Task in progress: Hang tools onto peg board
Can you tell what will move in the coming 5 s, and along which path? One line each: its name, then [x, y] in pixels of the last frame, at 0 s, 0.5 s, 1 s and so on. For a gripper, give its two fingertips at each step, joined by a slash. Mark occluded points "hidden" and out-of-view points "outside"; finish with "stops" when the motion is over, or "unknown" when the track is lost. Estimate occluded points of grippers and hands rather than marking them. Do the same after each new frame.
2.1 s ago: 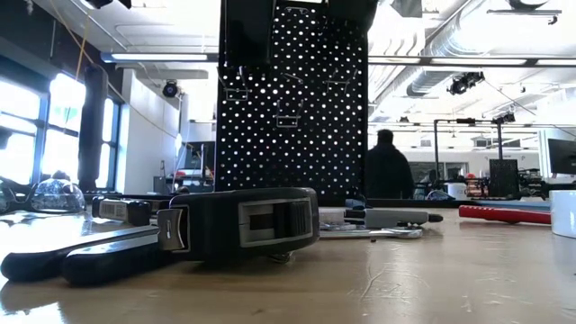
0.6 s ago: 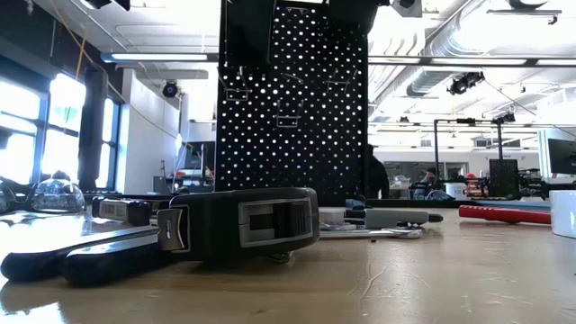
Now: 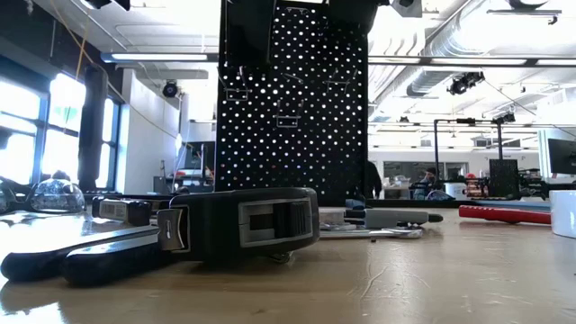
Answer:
robot's left gripper: outside outside outside outside outside [168, 130]/[126, 114] [177, 184]/[136, 176] [234, 108]/[206, 100] [259, 78]/[244, 69] [238, 134]/[213, 122] [225, 134]/[191, 119]
robot's right gripper: [339, 12]/[348, 16] [339, 12]/[348, 16] [337, 12]/[349, 16] outside outside [404, 54]/[398, 71] [394, 50]/[386, 72] outside [417, 3]/[410, 19] [560, 90]/[540, 105] outside

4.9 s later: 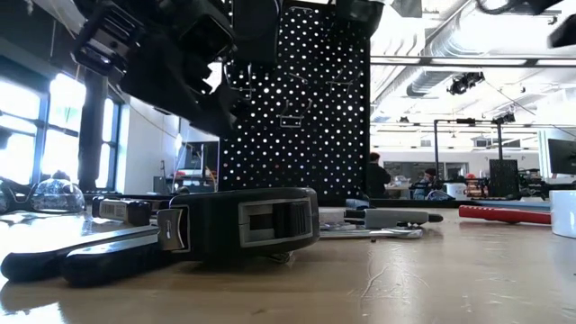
robot's left gripper: [227, 134]/[195, 118] [228, 123]/[191, 107] [232, 118]/[196, 102] [233, 119]/[197, 103] [237, 120]/[202, 106] [255, 131]/[230, 123] [265, 148]/[257, 140] [266, 147]/[267, 132] stops
robot's right gripper: outside outside outside outside outside outside outside outside outside [363, 5]/[364, 9] [360, 17]/[361, 21]

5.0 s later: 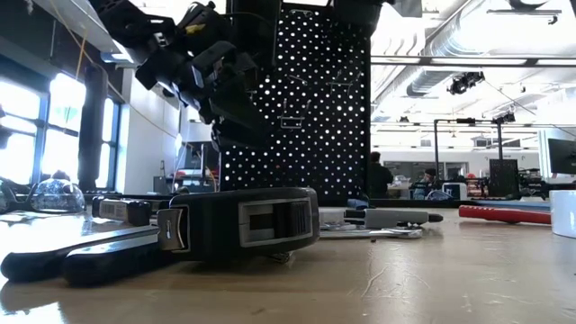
robot's right gripper: [360, 17]/[361, 21] [355, 13]/[356, 19] [353, 12]/[355, 19] [354, 18]/[355, 21] [354, 15]/[355, 19] [348, 9]/[350, 13] outside outside outside outside outside

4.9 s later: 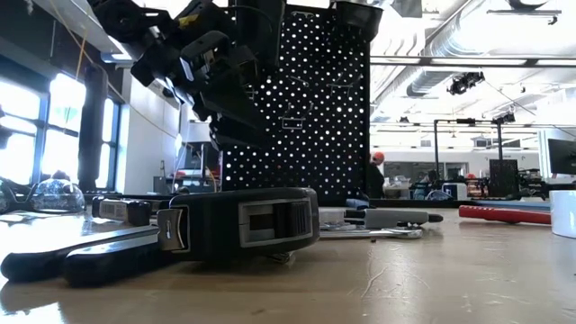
robot's right gripper: outside outside outside outside outside [472, 23]/[474, 33] outside outside [352, 6]/[358, 12] stops

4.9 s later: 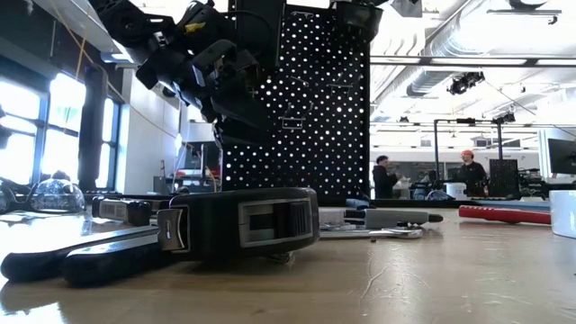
gray marker with black cap: [393, 218] [393, 218] [393, 218] [393, 218] [393, 218] [393, 218] [393, 218] [393, 218] [391, 216] [388, 214] [363, 166]
robot's left gripper: [270, 143]/[271, 129] [270, 143]/[271, 128] [270, 139]/[271, 124] [260, 125]/[260, 110] [224, 126]/[219, 110] [216, 124]/[208, 106] [216, 124]/[207, 107] [229, 129]/[224, 112] [226, 146]/[220, 128] [230, 143]/[225, 125] [233, 145]/[229, 128]
robot's right gripper: [353, 9]/[360, 16] [351, 6]/[359, 15] outside outside outside outside/[417, 12] [439, 115]/[417, 134] [394, 153]/[377, 163] [387, 226]/[370, 224] [386, 236]/[374, 234] [365, 182]/[355, 181]

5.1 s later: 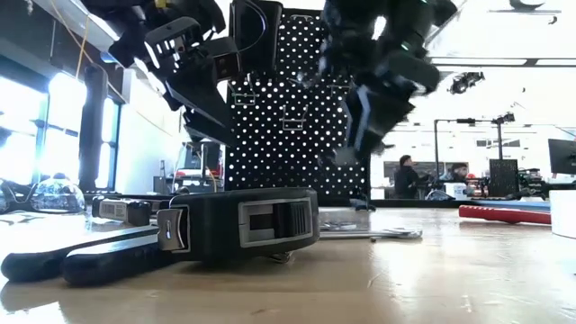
gray marker with black cap: [356, 154] [326, 80] hidden hidden hidden [351, 1] [353, 3] stops
robot's left gripper: [235, 143]/[231, 126] [245, 134]/[241, 116] [252, 133]/[249, 117] [255, 132]/[254, 116] [255, 132]/[254, 117] [255, 132]/[254, 116] [254, 130]/[252, 113] [254, 130]/[252, 113] [253, 127]/[251, 109] [217, 129]/[211, 112] [150, 139]/[133, 121]
robot's right gripper: [354, 165]/[346, 165] [322, 87]/[319, 92] outside outside outside/[354, 2] [348, 1]/[355, 10] [348, 9]/[355, 18] [349, 10]/[358, 20] outside/[359, 4] outside outside

